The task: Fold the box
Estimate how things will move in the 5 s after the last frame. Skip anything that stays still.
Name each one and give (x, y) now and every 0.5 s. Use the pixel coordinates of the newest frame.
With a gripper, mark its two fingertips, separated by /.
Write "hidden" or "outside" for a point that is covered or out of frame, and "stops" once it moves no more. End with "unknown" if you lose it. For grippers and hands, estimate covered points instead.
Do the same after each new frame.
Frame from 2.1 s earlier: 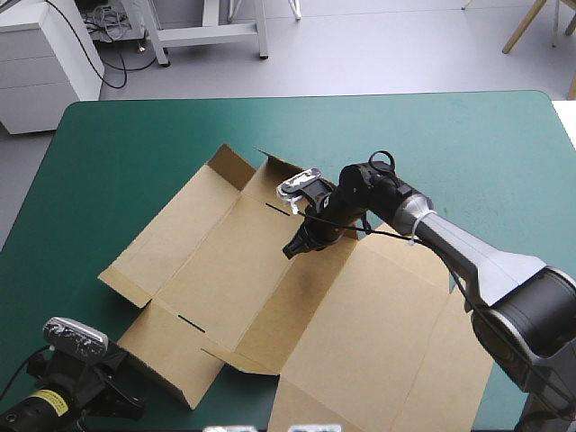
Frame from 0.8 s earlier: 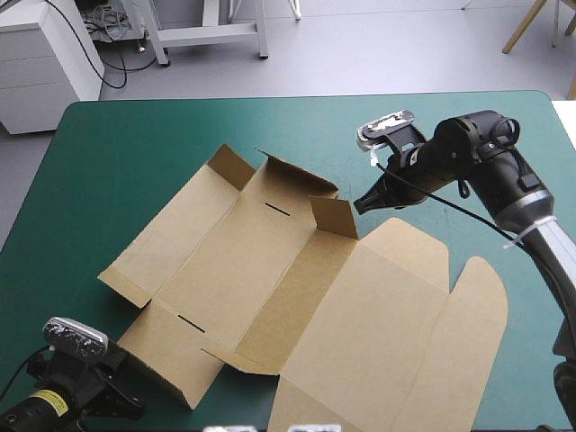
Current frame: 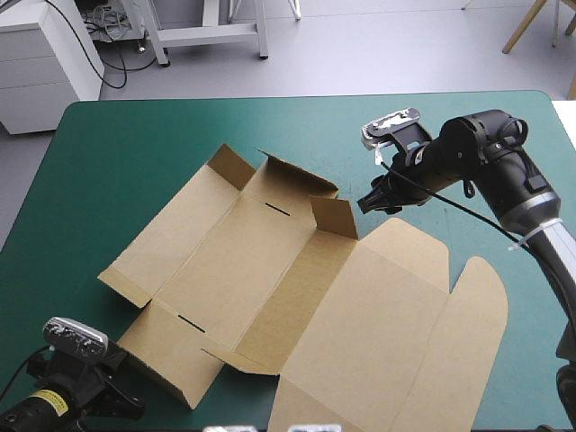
brown cardboard box: (308, 304) (308, 304) (308, 304) (309, 302) (311, 297) (312, 296) (307, 308) (299, 312) stops
right gripper: (383, 212)/(409, 192) (367, 200)/(389, 178) (351, 202)/(370, 182) (335, 213)/(352, 197) (333, 212)/(343, 203) (330, 212)/(334, 208) (317, 217)/(319, 212) (297, 223)/(299, 216) (296, 224)/(298, 214) (296, 226)/(297, 212) (301, 225)/(303, 207)

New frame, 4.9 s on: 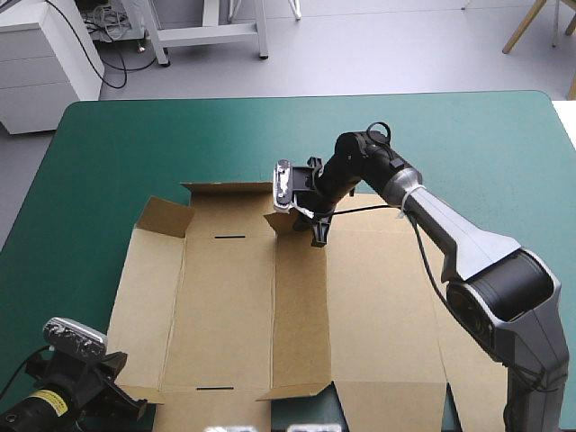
left gripper: (122, 352)/(127, 355) (122, 352)/(127, 355) (120, 351)/(124, 355) (119, 351)/(123, 355) (119, 351)/(123, 355) (119, 351)/(123, 355) (130, 348)/(133, 352) (145, 295)/(147, 301) (128, 239)/(129, 244) (54, 251)/(56, 258) (43, 266)/(45, 274)
right gripper: (295, 227)/(297, 211) (318, 221)/(319, 197) (372, 192)/(385, 171) (485, 207)/(510, 188) (475, 302)/(504, 288) (467, 313)/(501, 305) (466, 304)/(500, 298) stops

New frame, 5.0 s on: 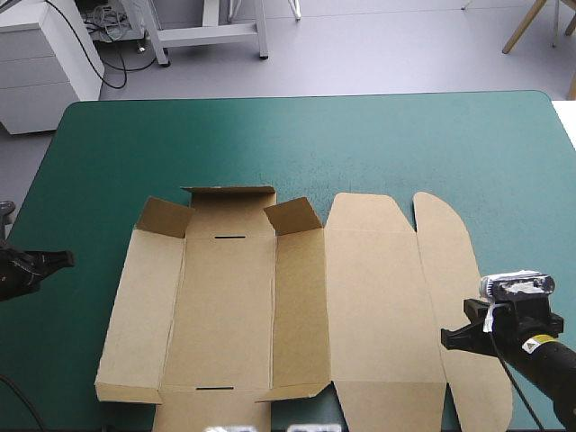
brown cardboard box: (300, 314) (300, 314) (300, 314) (300, 314) (302, 313) (298, 307) (291, 292) (310, 285) (344, 296) (352, 298) (361, 300)
left gripper: (42, 266)/(44, 274) (51, 257)/(58, 281) (88, 272)/(96, 301) (121, 300)/(128, 321) (142, 329)/(146, 338) (148, 328)/(151, 331) (148, 278)/(151, 283) (209, 205)/(212, 209) (271, 186)/(272, 191) (287, 186)/(289, 190) (304, 185)/(305, 189)

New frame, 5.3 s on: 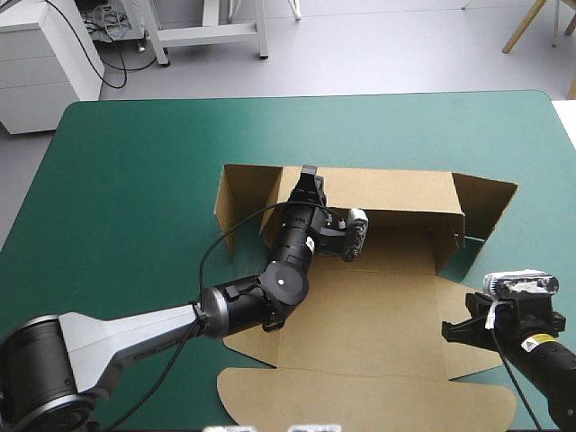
brown cardboard box: (365, 301) (365, 301) (365, 301) (361, 301) (357, 300) (353, 300) stops
left gripper: (312, 185)/(314, 189) (312, 185)/(314, 189) (312, 184)/(314, 189) (306, 184)/(308, 188) (300, 183)/(302, 188) stops
right gripper: (468, 295)/(500, 293) (455, 292)/(498, 291) (459, 280)/(497, 282) (479, 198)/(512, 192) (464, 152)/(473, 122) (461, 183)/(471, 156) (451, 216)/(457, 193) (437, 240)/(441, 219) (418, 239)/(434, 220) (418, 226)/(434, 218) (420, 220)/(430, 217)

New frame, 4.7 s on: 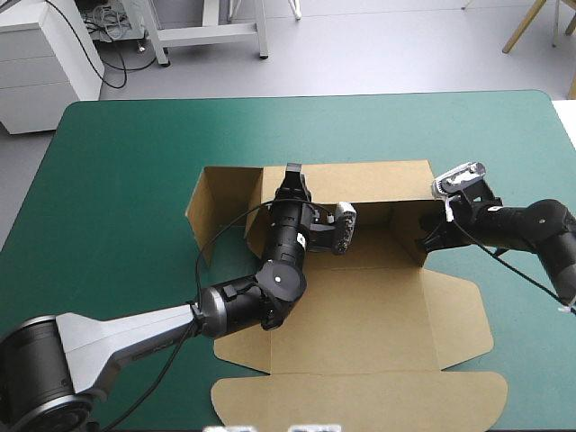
brown cardboard box: (348, 300) (353, 299) (352, 299) (353, 299) (358, 298) (349, 287) (346, 291) (342, 294) stops
left gripper: (297, 182)/(299, 186) (297, 182)/(299, 187) (295, 177)/(302, 195) (297, 178)/(303, 198) (285, 168)/(294, 196) (176, 124)/(204, 156) (119, 155)/(135, 174) (61, 186)/(66, 191) (66, 195)/(68, 199) (87, 193)/(88, 197) (93, 189)/(95, 194)
right gripper: (419, 221)/(434, 218) (420, 219)/(428, 217) (420, 218)/(428, 216) (422, 217)/(429, 215) (428, 216)/(435, 214) (434, 210)/(441, 207) (415, 209)/(422, 207) (395, 209)/(404, 206) (399, 179)/(420, 176) (402, 168)/(432, 165) (395, 208)/(420, 205)

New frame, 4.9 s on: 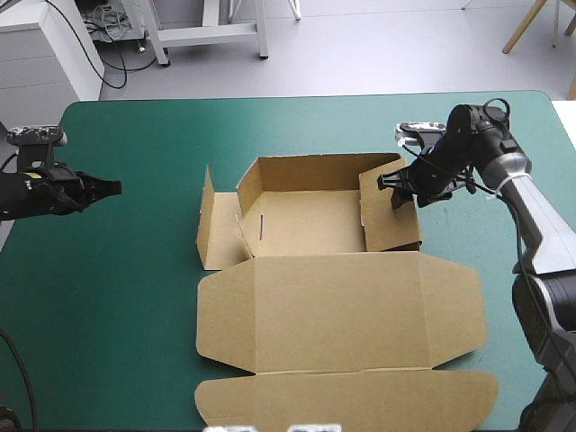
brown cardboard box: (342, 294) (342, 295) (342, 279) (343, 262) (329, 256) (300, 262) (273, 277) (259, 288) (272, 290) (293, 295) (291, 302)
left gripper: (93, 189)/(95, 193) (94, 191)/(96, 195) (118, 184)/(119, 189) (141, 177)/(143, 183) (164, 171)/(165, 178) (179, 172)/(180, 178) (183, 193)/(184, 199) (175, 219)/(177, 223) (184, 218)/(188, 220) (209, 219)/(222, 221) (207, 223)/(237, 228)
right gripper: (394, 207)/(423, 204) (399, 213)/(407, 210) (410, 195)/(418, 192) (422, 176)/(429, 173) (409, 167)/(416, 164) (370, 172)/(377, 169) (326, 187)/(333, 185) (310, 200)/(317, 197) (333, 205)/(340, 203) (355, 210)/(369, 208) (345, 216)/(375, 212)

